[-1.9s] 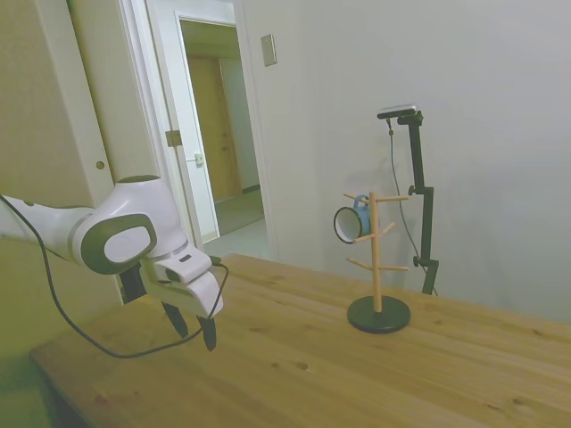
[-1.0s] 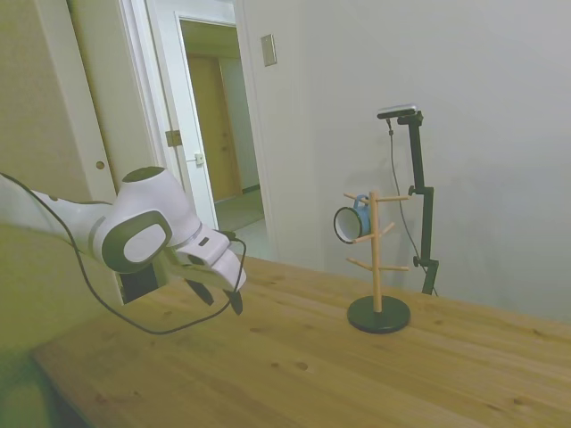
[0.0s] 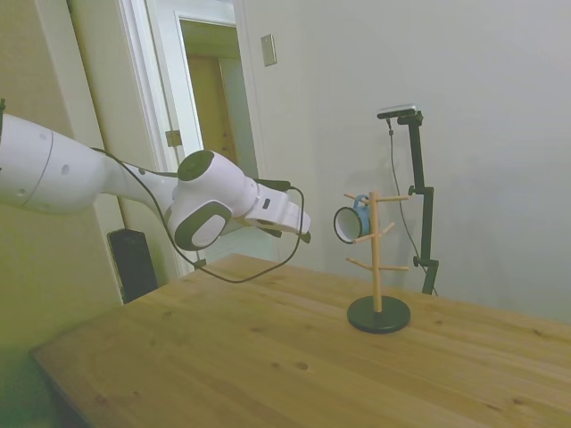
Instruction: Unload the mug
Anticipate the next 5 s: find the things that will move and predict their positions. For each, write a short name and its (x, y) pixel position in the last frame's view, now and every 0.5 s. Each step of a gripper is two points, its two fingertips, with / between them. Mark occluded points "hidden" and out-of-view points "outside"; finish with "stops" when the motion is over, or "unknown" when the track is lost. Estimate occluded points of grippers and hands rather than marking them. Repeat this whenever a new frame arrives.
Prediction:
blue enamel mug: (353, 222) (353, 222) (353, 222) (353, 222) (353, 222) (353, 222) (353, 222) (353, 222) (350, 218) (341, 216) (331, 214)
gripper: (307, 241)/(281, 236) (333, 228)/(306, 221) (352, 229)/(325, 222) (352, 227)/(325, 221) (349, 227)/(323, 220) (357, 224)/(331, 217) (356, 224)/(333, 218) (350, 223)/(338, 219) (344, 219)/(341, 218) (337, 213)/(337, 213) (322, 216)/(322, 216)

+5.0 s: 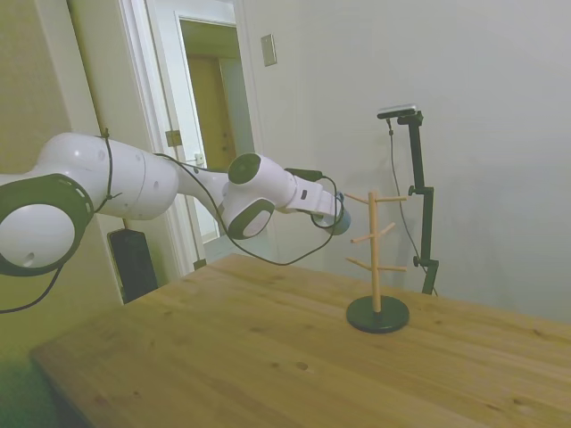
blue enamel mug: (331, 214) (316, 241) (282, 264) (274, 293) (253, 326) (227, 296) (249, 307) (270, 317) (286, 324) (294, 324) (297, 324)
gripper: (322, 216)/(322, 216) (306, 242)/(306, 242) (274, 264)/(274, 264) (270, 296)/(270, 296) (247, 335)/(247, 335) (222, 284)/(222, 284) (253, 302)/(253, 302) (263, 314)/(263, 314) (280, 320)/(280, 320) (286, 318)/(286, 318) (291, 318)/(285, 315)

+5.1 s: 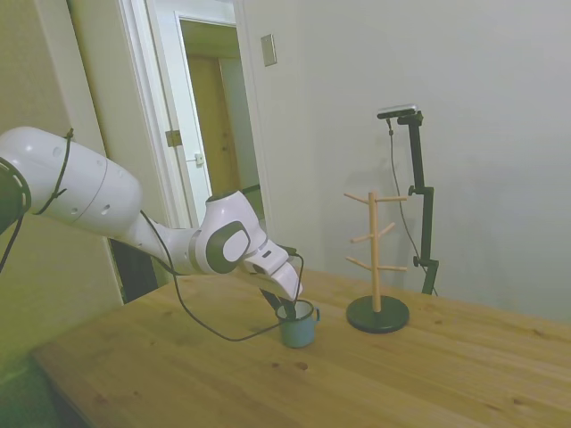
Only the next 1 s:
gripper: (292, 317)/(283, 313) (289, 302)/(272, 294) (273, 302)/(249, 291)

